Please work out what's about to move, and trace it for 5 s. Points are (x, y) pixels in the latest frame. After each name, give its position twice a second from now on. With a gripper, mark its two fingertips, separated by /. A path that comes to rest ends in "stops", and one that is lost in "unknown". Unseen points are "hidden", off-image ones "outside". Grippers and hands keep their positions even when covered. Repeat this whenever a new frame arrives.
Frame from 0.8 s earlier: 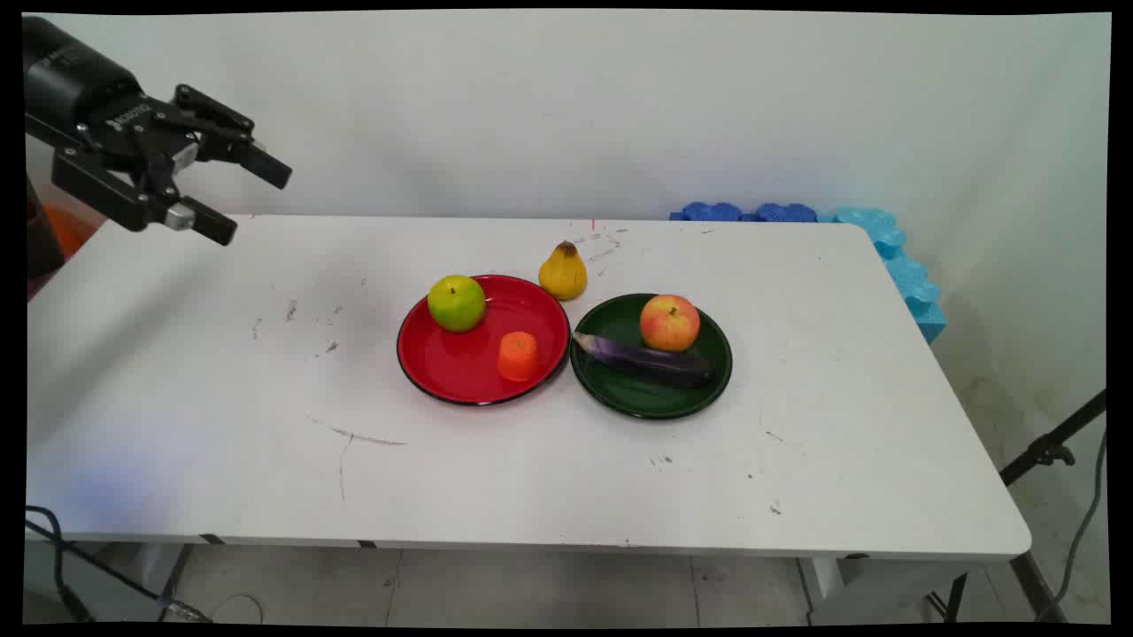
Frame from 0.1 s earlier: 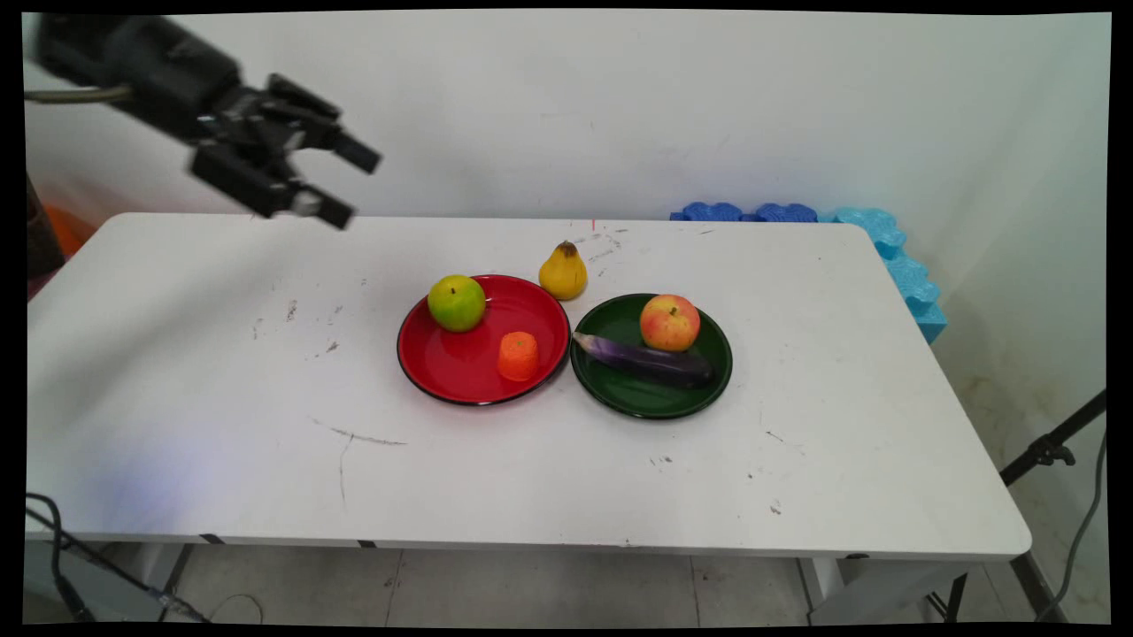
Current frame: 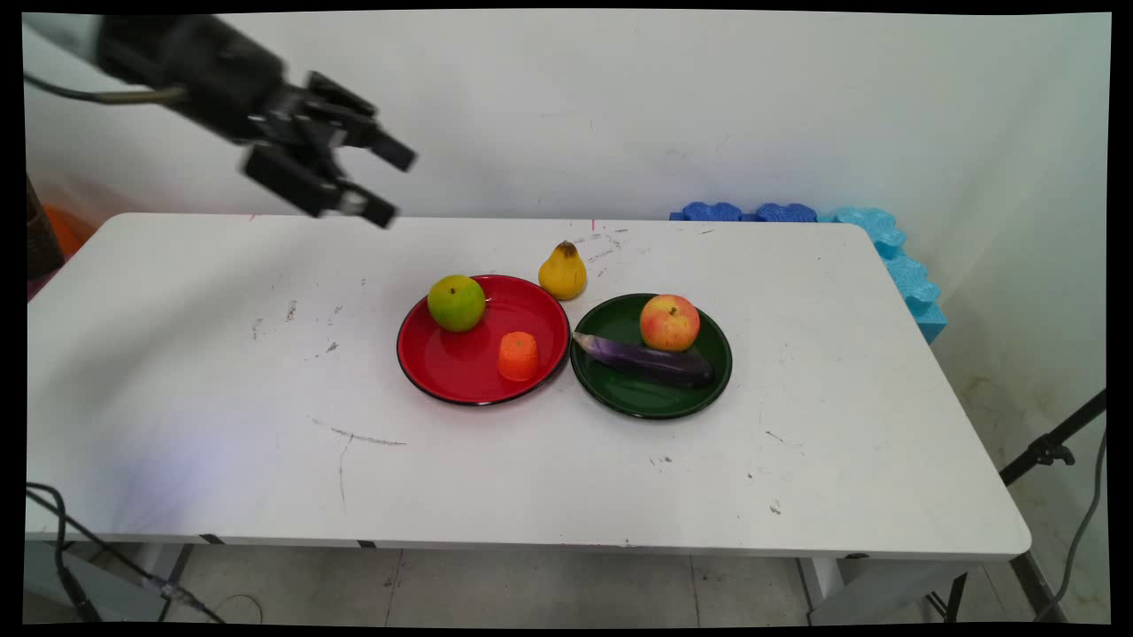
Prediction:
purple eggplant: (644, 361) (644, 361) (644, 361) (644, 361) (644, 361) (644, 361) (649, 349) (650, 328) (627, 288) (559, 343) (540, 412)
red-yellow apple: (669, 322) (669, 322) (669, 322) (669, 322) (669, 322) (669, 322) (658, 318) (646, 313) stops
black robot gripper: (391, 218)/(411, 163) (507, 271)/(517, 206) (572, 326)/(579, 264) (594, 355)/(604, 295) (601, 366)/(615, 313) (603, 368)/(617, 322) (609, 357)/(620, 324) (608, 338)/(616, 315) (571, 302)/(582, 281) (497, 354)/(511, 333) (481, 426)/(495, 403)

